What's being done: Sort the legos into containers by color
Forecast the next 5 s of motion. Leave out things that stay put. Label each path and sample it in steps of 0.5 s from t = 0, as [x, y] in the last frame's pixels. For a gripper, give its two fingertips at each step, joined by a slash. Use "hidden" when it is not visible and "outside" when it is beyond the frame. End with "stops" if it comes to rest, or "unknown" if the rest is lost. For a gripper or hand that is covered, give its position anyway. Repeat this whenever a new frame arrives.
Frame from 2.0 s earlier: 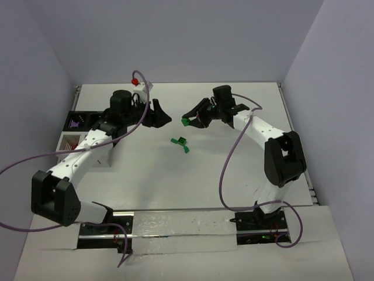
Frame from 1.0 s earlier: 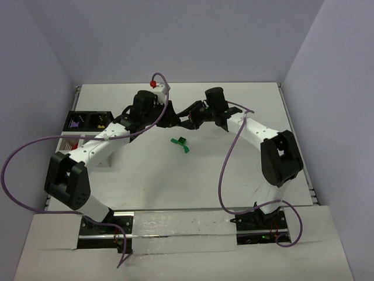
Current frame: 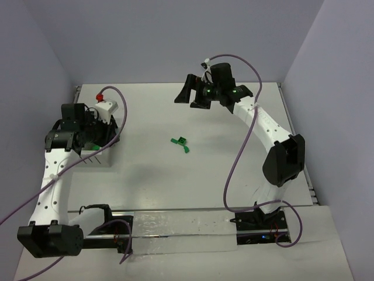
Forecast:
square green lego brick: [182, 142] [182, 142] [182, 142] [182, 142] [182, 142] [182, 142] [182, 142] [181, 141] [177, 133] hidden [95, 139]
robot's left gripper: [115, 137]/[119, 138] [88, 140]/[92, 141] [84, 139]/[91, 141] [93, 121]/[105, 125] [168, 127]/[175, 134] [181, 134]/[189, 138] [180, 135]/[188, 139] [181, 139]/[188, 142] [179, 132]/[183, 134] [97, 110]/[103, 110] [91, 136]/[97, 135]
robot's right gripper: [175, 101]/[190, 106] [182, 118]/[197, 116] [183, 122]/[198, 119] [187, 123]/[202, 120] [221, 121]/[237, 124] [229, 118]/[244, 123] [228, 119]/[243, 123] [228, 119]/[243, 124] [227, 118]/[242, 124] [222, 119]/[237, 124] [220, 120]/[235, 124]

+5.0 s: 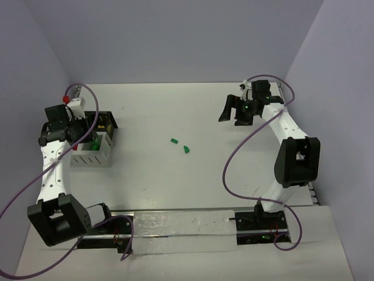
robot's left gripper: [91, 136]/[97, 135] [84, 138]/[102, 136] [137, 112]/[149, 123] [167, 118]/[166, 130] [176, 133]/[173, 143] [178, 141]/[176, 148] [177, 139]/[174, 149] [175, 136]/[172, 146] [176, 141]/[174, 146] [174, 146]/[174, 146] [135, 109]/[135, 109]

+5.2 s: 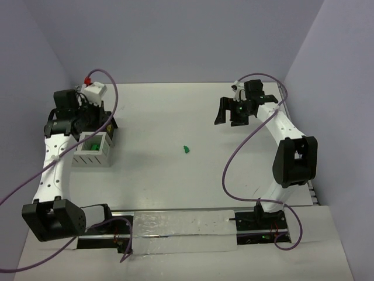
robot's left gripper: [107, 117]/[107, 117] [88, 134]/[88, 134] [90, 142]/[94, 142] [92, 123]/[105, 126] [173, 140]/[180, 148] [182, 142]/[192, 146] [182, 146]/[191, 148] [186, 149]/[189, 150] [167, 127]/[170, 128] [98, 128]/[101, 128] [90, 144]/[93, 144]
robot's right gripper: [215, 123]/[230, 125] [214, 124]/[229, 125] [214, 124]/[230, 125] [214, 124]/[230, 125] [223, 122]/[239, 125] [227, 123]/[243, 126] [227, 123]/[243, 126] [227, 123]/[243, 126] [225, 123]/[241, 126] [214, 127]/[230, 127] [211, 128]/[227, 127]

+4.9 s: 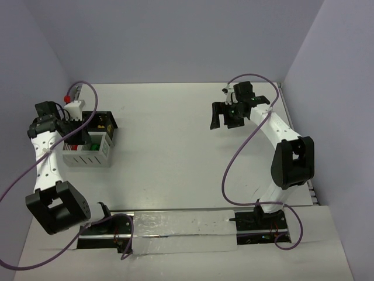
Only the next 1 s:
robot's left gripper: [88, 140]/[91, 140] [89, 144]/[96, 144] [83, 137]/[101, 138]

